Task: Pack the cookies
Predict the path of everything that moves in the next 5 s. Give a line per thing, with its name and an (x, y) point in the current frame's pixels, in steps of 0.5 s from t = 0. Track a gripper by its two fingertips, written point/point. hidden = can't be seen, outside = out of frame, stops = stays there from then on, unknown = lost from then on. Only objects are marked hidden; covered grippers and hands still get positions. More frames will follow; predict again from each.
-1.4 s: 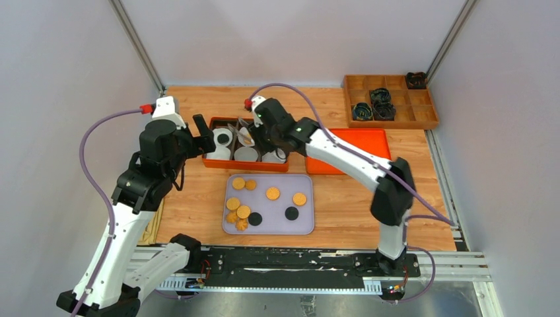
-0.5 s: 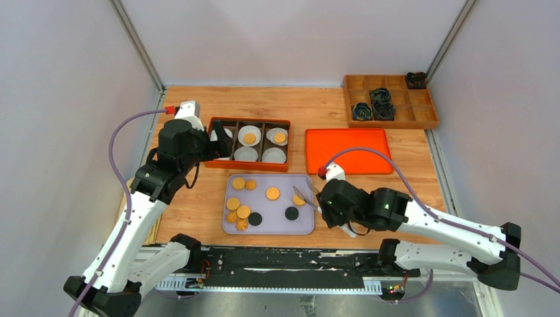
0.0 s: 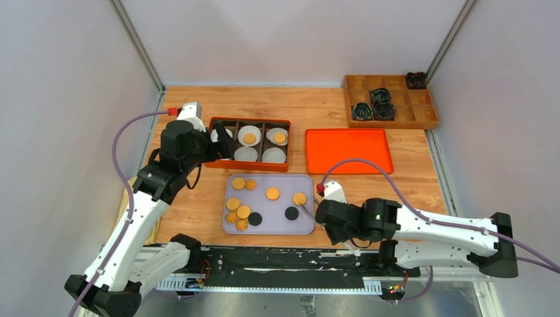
metal tongs: (331, 226) (325, 223) (318, 219) (316, 219) (315, 220) (301, 198) (290, 179) (287, 174) (287, 173) (298, 173) (305, 213)
round golden cookie: (299, 199) (299, 198) (298, 197) (297, 196) (296, 197) (282, 174) hidden hidden hidden (275, 155) (275, 155)
robot's right gripper: (330, 233)/(340, 227) (324, 227)/(335, 220) (317, 226)/(328, 218) (314, 223)/(327, 215) (315, 225)/(323, 220) (298, 205)/(307, 200) (292, 178)/(300, 173) (286, 177)/(293, 172) (286, 176)/(296, 170) (294, 175)/(305, 169) (304, 224)/(314, 216)

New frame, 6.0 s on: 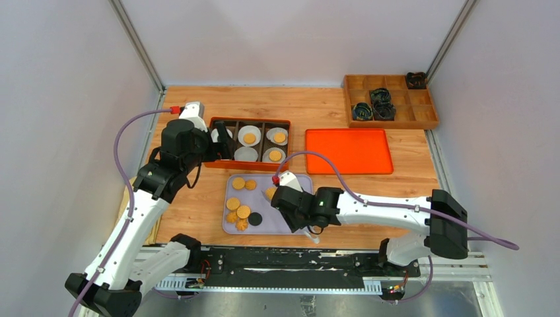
metal tongs: (293, 216) (283, 199) (273, 182) (265, 168) (264, 167) (269, 171) (280, 185) (279, 207) (272, 203) (270, 199) (261, 184)
round golden cookie: (272, 193) (263, 178) (254, 164) (247, 153) stops
small golden cookie: (251, 185) (251, 185) (251, 185) (251, 185) (251, 185) (251, 185) (251, 185) (251, 185) (249, 184) (246, 179) (235, 168)
robot's left gripper: (209, 144)/(235, 142) (208, 144)/(235, 142) (206, 144)/(233, 142) (202, 144)/(229, 142) (202, 144)/(229, 142) (201, 144)/(229, 142) (203, 143)/(230, 140) (202, 143)/(230, 140) (202, 143)/(229, 140) (202, 143)/(229, 140) (196, 139)/(224, 134)
robot's right gripper: (291, 221)/(301, 214) (291, 222)/(300, 216) (273, 184)/(283, 178) (262, 173)/(270, 167) (260, 172)/(269, 165) (265, 171)/(275, 164) (280, 203)/(289, 196) (278, 216)/(287, 208) (274, 211)/(282, 204) (270, 207)/(278, 200) (259, 187)/(267, 180)

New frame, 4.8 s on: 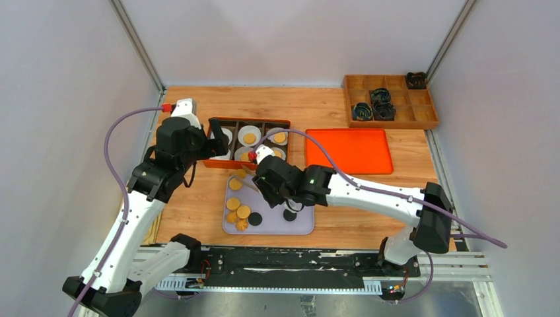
metal tongs: (266, 191) (250, 170) (240, 162) (239, 162) (245, 164) (277, 179) (323, 202) (341, 215) (337, 219) (332, 216) (332, 215)
small golden cookie: (240, 173) (226, 155) hidden hidden (218, 156) stops
robot's left gripper: (199, 141)/(227, 138) (190, 138)/(219, 134) (187, 139)/(217, 134) (186, 139)/(216, 135) (185, 139)/(215, 135) (193, 138)/(222, 134) (213, 134)/(239, 131) (217, 136)/(243, 134) (219, 138)/(244, 136) stops
robot's right gripper: (266, 196)/(274, 189) (247, 175)/(255, 168) (238, 168)/(245, 161) (237, 170)/(245, 163) (237, 170)/(246, 163) (280, 173)/(289, 168) (335, 208)/(344, 206) (342, 219)/(350, 218) (336, 226)/(350, 223) (326, 202)/(344, 200) (336, 213)/(349, 210)

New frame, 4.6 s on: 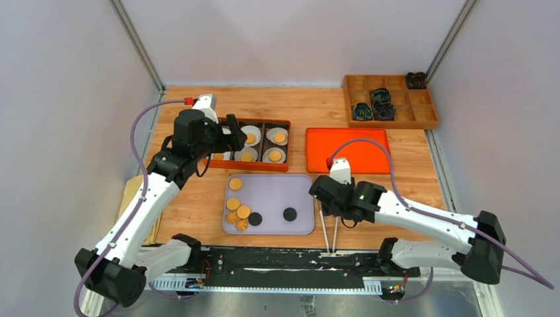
orange box lid: (348, 151) (348, 151) (348, 151) (348, 151) (350, 151) (348, 150) (345, 149) (344, 142) (348, 120) (336, 119) (333, 122)
robot's left gripper: (221, 137)/(246, 136) (224, 137)/(248, 136) (231, 134)/(256, 133) (235, 133)/(259, 132) (236, 131)/(260, 130) (236, 133)/(260, 132) (236, 133)/(260, 132) (239, 132)/(262, 132) (260, 127)/(281, 129) (272, 116)/(292, 120) (286, 112)/(289, 112)
robot's right gripper: (328, 205)/(344, 202) (334, 208)/(348, 205) (347, 153)/(363, 153) (367, 147)/(380, 150) (380, 149)/(392, 153) (383, 147)/(394, 151) (388, 149)/(388, 150) (390, 142)/(390, 142) (396, 127)/(396, 127) (386, 126)/(386, 126) (379, 131)/(379, 131)

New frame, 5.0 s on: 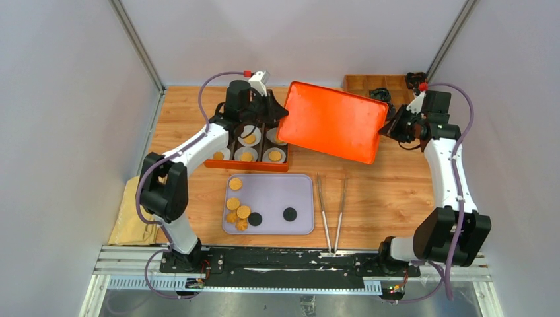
orange box lid: (333, 123) (323, 125) (310, 111) (306, 124) (311, 107) (306, 119) (301, 124) (322, 112) (332, 121) (324, 105) (307, 96)
robot's left gripper: (287, 113)/(288, 113) (280, 119)/(282, 119) (267, 98)/(269, 99) (262, 114)/(264, 114) (265, 89)/(267, 89) (261, 105)/(263, 105) (250, 99)/(260, 99) (225, 89)/(249, 89) (250, 131)/(266, 131) (258, 138)/(269, 139) (266, 132)/(273, 133)
robot's right gripper: (379, 131)/(380, 131) (361, 131)/(373, 132) (352, 125)/(372, 121) (357, 119)/(384, 116) (305, 153)/(326, 139) (303, 144)/(312, 137) (305, 135)/(309, 132) (336, 129)/(340, 127) (333, 124)/(335, 125) (335, 106)/(336, 108) (320, 99)/(319, 100)

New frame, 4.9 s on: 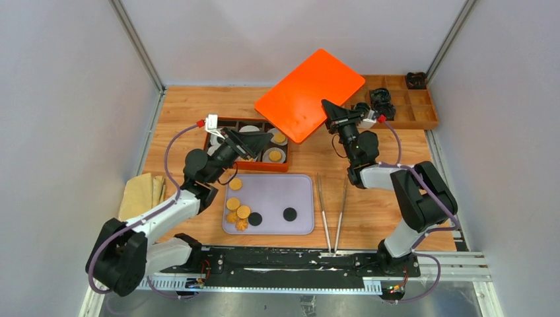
orange box lid: (310, 95) (287, 100) (277, 96) (255, 87) (256, 102) (266, 110) (275, 113) (277, 116) (273, 121) (277, 116) (264, 120)
robot's left gripper: (265, 133)/(272, 134) (264, 125)/(273, 126) (269, 120)/(271, 119) (244, 105)/(247, 106) (244, 114)/(247, 114) (249, 118)/(251, 118) (253, 123)/(255, 123) (244, 116)/(254, 113) (227, 109)/(245, 104) (181, 112)/(203, 103) (181, 120)/(203, 111)
robot's right gripper: (323, 99)/(322, 101) (305, 99)/(303, 100) (294, 107)/(293, 109) (310, 105)/(310, 115) (315, 102)/(321, 107) (312, 105)/(309, 112) (312, 98)/(310, 100) (314, 96)/(313, 97) (308, 101)/(307, 103) (314, 99)/(313, 101) (290, 107)/(289, 109)

